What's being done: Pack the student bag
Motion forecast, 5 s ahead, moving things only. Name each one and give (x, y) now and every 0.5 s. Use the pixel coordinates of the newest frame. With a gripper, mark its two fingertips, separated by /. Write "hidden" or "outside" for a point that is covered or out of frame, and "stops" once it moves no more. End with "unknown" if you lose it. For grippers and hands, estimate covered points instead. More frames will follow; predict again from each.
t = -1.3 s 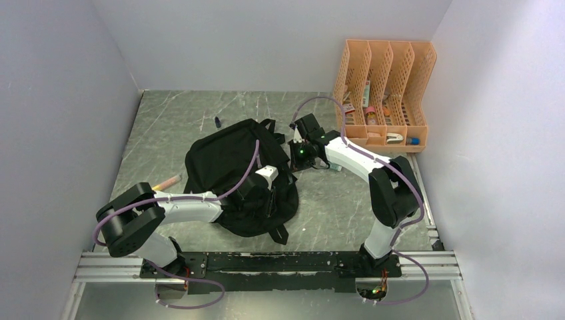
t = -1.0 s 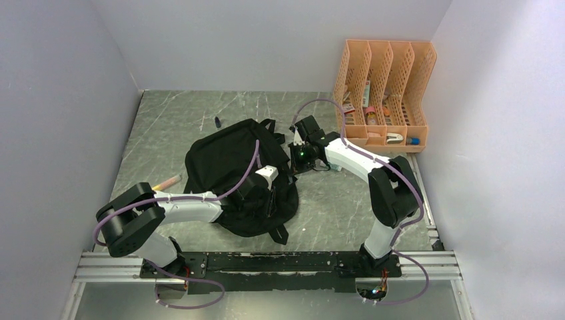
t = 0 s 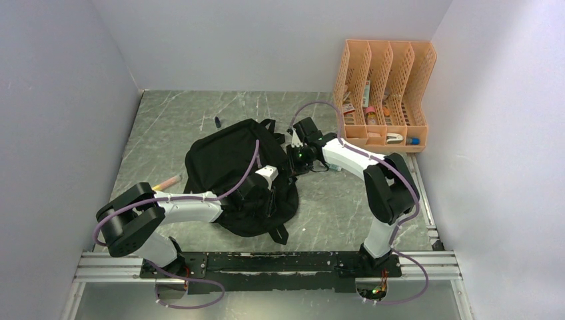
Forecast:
robot's left gripper: (271, 207)/(275, 209) (271, 207)/(275, 209) (271, 207)/(275, 209) (271, 207)/(276, 209) (271, 207)/(276, 208) (271, 207)/(276, 208) (271, 206)/(276, 208) (264, 179)/(278, 182) (270, 153)/(285, 156) (269, 155)/(279, 157) (267, 154)/(278, 156)

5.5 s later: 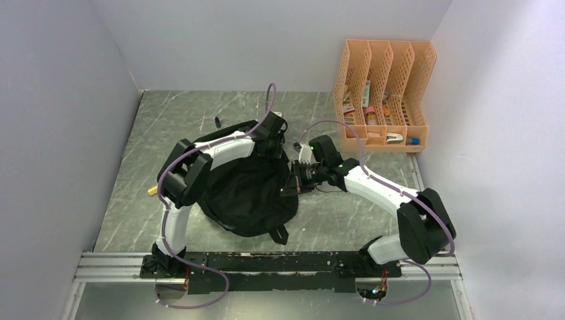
black backpack: (242, 179) (242, 179) (247, 173) (253, 167) stops
robot's left gripper: (267, 154)/(278, 155) (259, 156)/(273, 157) (259, 167)/(272, 168) (263, 145)/(277, 145) (280, 137)/(298, 135) (288, 151)/(306, 147) (293, 160)/(308, 156) (301, 158)/(302, 158) (300, 151)/(300, 151) (299, 149)/(300, 149) (290, 143)/(302, 140)
robot's right gripper: (281, 195)/(281, 195) (285, 187)/(286, 187) (291, 167)/(291, 167) (301, 142)/(301, 142) (305, 167)/(305, 167) (306, 166)/(306, 166) (305, 166)/(305, 166) (305, 168)/(305, 168) (304, 180)/(304, 180) (287, 194)/(287, 194) (284, 192)/(284, 192)

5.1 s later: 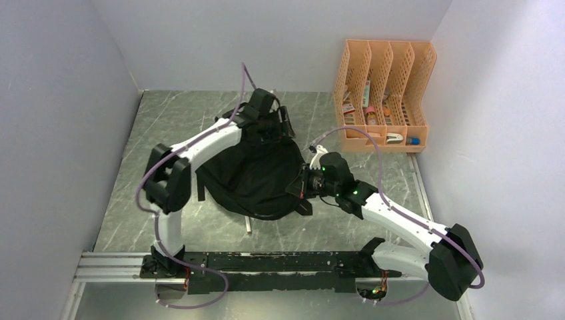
robot's left gripper: (281, 141)/(296, 137) (260, 168)/(271, 167) (270, 178)/(278, 186) (278, 175)/(284, 183) (287, 178)/(292, 188) (293, 179)/(297, 186) (296, 181)/(297, 183) stops
robot's right gripper: (287, 189)/(287, 189) (291, 186)/(291, 186) (291, 180)/(291, 180) (290, 180)/(290, 180) (289, 181)/(290, 181) (289, 181)/(290, 181) (287, 177)/(291, 178) (301, 169)/(310, 173) (299, 174)/(306, 176) (301, 174)/(301, 174) (301, 174)/(301, 174)

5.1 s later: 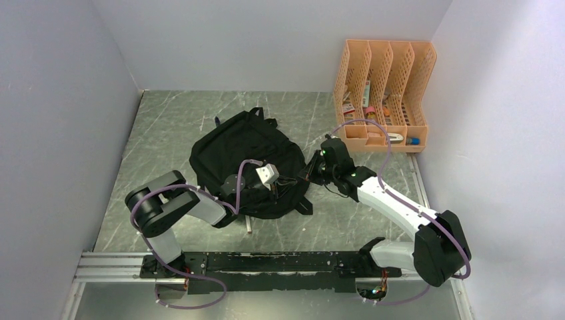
robot's left gripper: (297, 182)/(297, 182) (293, 182)/(293, 182) (282, 186)/(282, 186) (267, 185)/(267, 186) (248, 184)/(248, 184) (242, 184)/(242, 184) (247, 185)/(247, 185) (250, 184)/(250, 184) stops
robot's right gripper: (301, 174)/(301, 174) (301, 175)/(301, 175) (310, 171)/(310, 172) (312, 172)/(312, 172) (317, 170)/(317, 170) (322, 169)/(322, 169) (324, 161)/(333, 164) (279, 179)/(283, 173) (268, 196)/(270, 183) (261, 201)/(262, 191) (262, 194)/(262, 193)

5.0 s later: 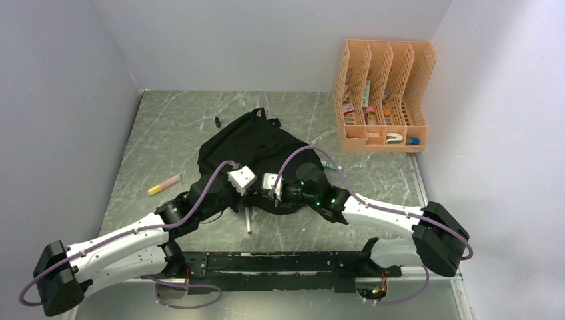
robot's left gripper: (251, 187)/(252, 187) (244, 184)/(245, 184) (227, 172)/(227, 172) (218, 159)/(232, 163) (227, 155)/(242, 157) (234, 156)/(249, 158) (254, 158)/(268, 160) (270, 167)/(276, 170) (267, 183)/(275, 188) (249, 170)/(261, 174) (249, 148)/(261, 150)
robot's right gripper: (262, 194)/(262, 193) (271, 199)/(271, 198) (277, 201)/(277, 201) (275, 215)/(276, 206) (276, 179)/(280, 176) (299, 198)/(303, 198) (299, 192)/(303, 193) (300, 188)/(305, 188) (301, 185)/(307, 185) (300, 162)/(306, 163) (286, 158)/(294, 159)

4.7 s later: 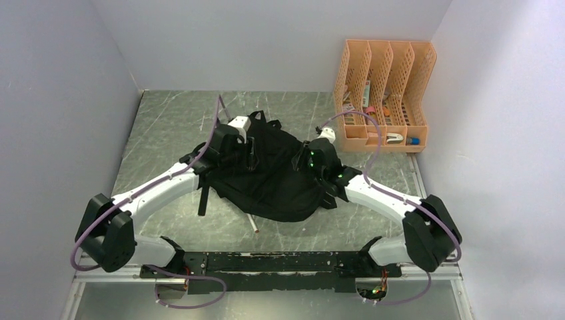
black backpack: (265, 169) (265, 169) (265, 169) (264, 169) (263, 168) (263, 156) (272, 133) (293, 124) (300, 152) stops
robot's left gripper: (246, 159)/(258, 161) (233, 137)/(246, 138) (227, 137)/(241, 138) (232, 138)/(247, 141) (242, 142)/(242, 142) (234, 133)/(235, 133) (225, 122)/(225, 122) (261, 139)/(261, 139) (248, 174)/(259, 176) (246, 153)/(257, 160) (262, 143)/(271, 155)
robot's right gripper: (293, 159)/(300, 160) (291, 149)/(301, 150) (317, 171)/(332, 177) (314, 190)/(329, 197) (315, 192)/(316, 192) (306, 154)/(306, 154) (296, 99)/(296, 99) (319, 80)/(320, 80) (323, 111)/(323, 111) (321, 112)/(321, 112) (316, 114)/(316, 113)

